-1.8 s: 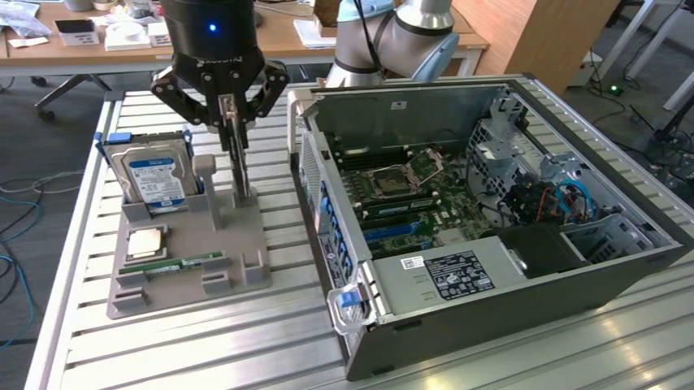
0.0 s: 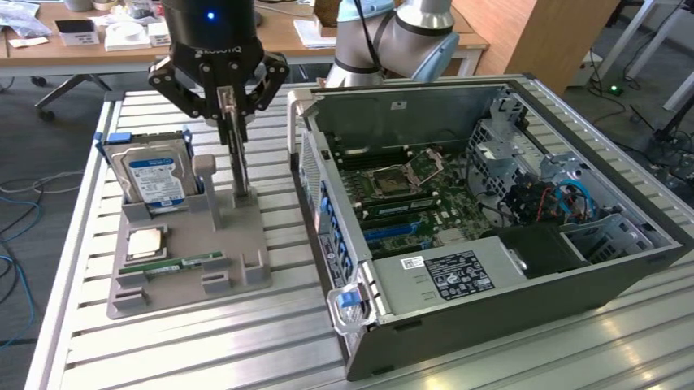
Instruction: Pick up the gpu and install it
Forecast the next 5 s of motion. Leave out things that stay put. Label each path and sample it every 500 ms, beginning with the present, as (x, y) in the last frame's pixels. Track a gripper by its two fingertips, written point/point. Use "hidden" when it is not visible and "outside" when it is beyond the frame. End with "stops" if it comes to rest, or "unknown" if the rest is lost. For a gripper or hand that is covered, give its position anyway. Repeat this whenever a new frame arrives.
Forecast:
graphics card with black cooler: (234, 142) (233, 135) (232, 128) (231, 124) (231, 124) (232, 123) (235, 123) (240, 122) (247, 122) (256, 121) (266, 119)
gripper: (242, 139)/(228, 141) (241, 133)/(227, 135) (240, 127)/(225, 129) (240, 124)/(225, 126) (240, 124)/(225, 125) (240, 124)/(225, 125) (243, 123)/(228, 125) (248, 123)/(233, 125) (255, 122)/(240, 124) (263, 122)/(249, 123) (273, 121)/(258, 122)

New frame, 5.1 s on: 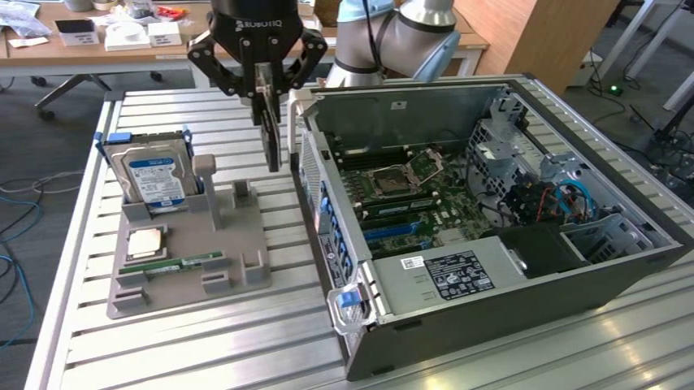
graphics card with black cooler: (268, 119) (280, 119) (292, 118) (304, 118) (317, 117) (330, 115) (344, 115) (359, 114) (372, 113) (385, 112) (397, 111)
gripper: (275, 121)/(261, 122) (286, 120)/(271, 121) (297, 118)/(283, 120) (308, 117)/(295, 119) (320, 116)/(307, 118) (333, 115)/(320, 117) (348, 114)/(335, 115) (362, 112)/(350, 114) (375, 111)/(363, 113) (387, 110)/(375, 111) (399, 109)/(387, 110)

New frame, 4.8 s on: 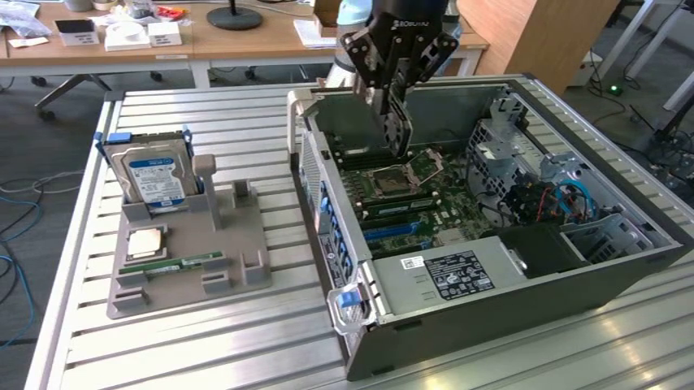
graphics card with black cooler: (393, 112) (403, 111) (413, 110) (422, 109) (430, 108) (437, 107) (441, 107) stops
gripper: (394, 110)/(382, 111) (405, 108)/(394, 110) (416, 108)/(404, 109) (424, 107)/(413, 108) (432, 106)/(421, 107) (440, 105)/(429, 107) (444, 105)/(433, 106) stops

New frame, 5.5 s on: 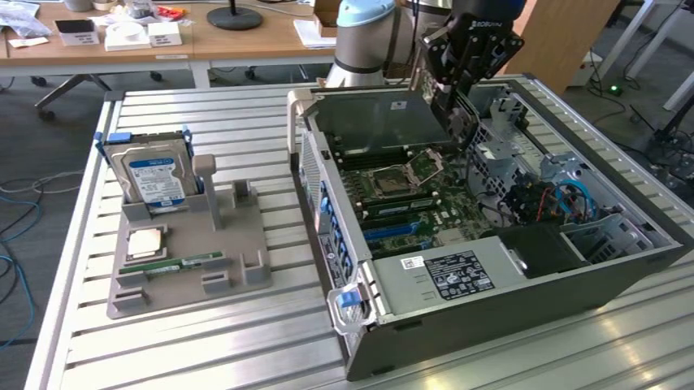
graphics card with black cooler: (452, 106) (459, 106) (463, 106) (464, 105) (465, 105) (466, 105) (468, 105) (469, 105) (472, 104) stops
gripper: (456, 104)/(445, 105) (464, 103)/(454, 104) (468, 103)/(458, 104) (468, 103)/(458, 104) (468, 103)/(458, 104) (470, 103)/(460, 104) (473, 102)/(463, 104) (474, 102)/(464, 104) (478, 102)/(468, 103) stops

